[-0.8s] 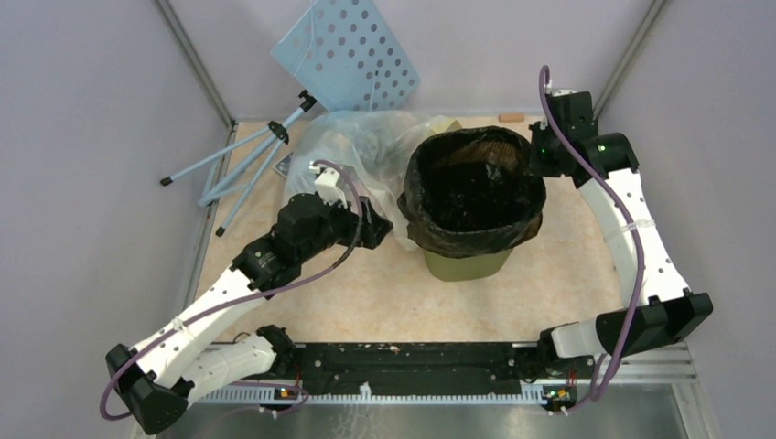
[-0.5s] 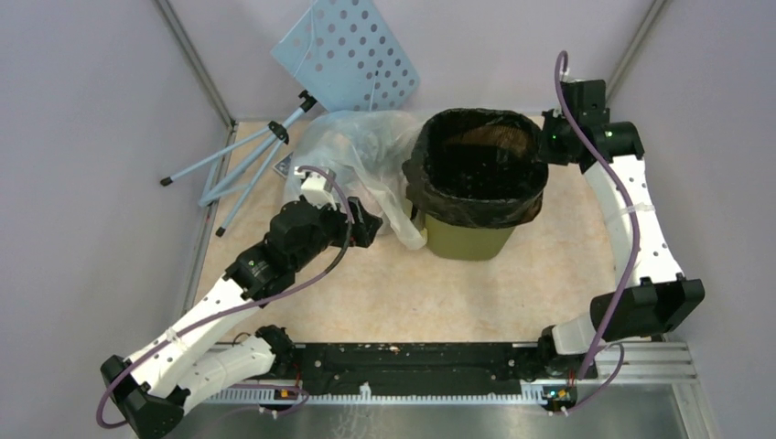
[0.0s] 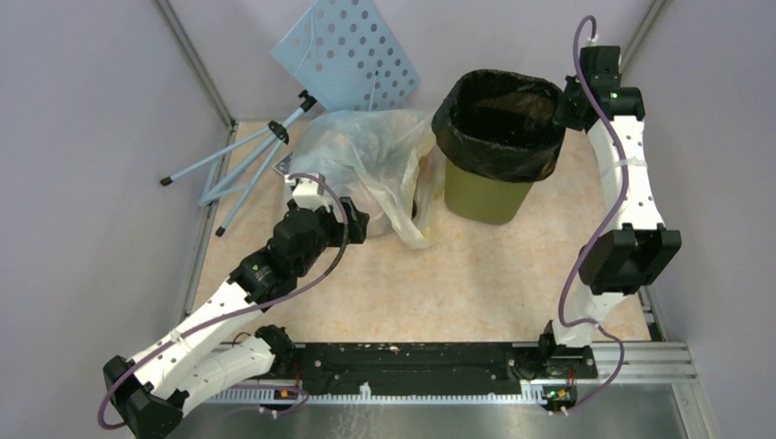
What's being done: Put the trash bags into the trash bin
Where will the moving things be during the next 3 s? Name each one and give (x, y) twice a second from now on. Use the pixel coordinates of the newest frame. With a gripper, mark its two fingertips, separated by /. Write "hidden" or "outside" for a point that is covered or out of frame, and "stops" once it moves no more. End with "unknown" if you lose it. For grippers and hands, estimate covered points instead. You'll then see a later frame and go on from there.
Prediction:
robot's left gripper: (333, 216)/(366, 215) (334, 215)/(367, 216) (338, 235)/(368, 241) (323, 235)/(355, 238) (284, 227)/(317, 221) (282, 217)/(314, 217) (289, 211)/(319, 214)
robot's right gripper: (562, 122)/(563, 122) (558, 101)/(592, 111) (551, 168)/(583, 179) (527, 221)/(555, 230) (534, 222)/(565, 231) (527, 217)/(559, 222) (520, 206)/(552, 207)

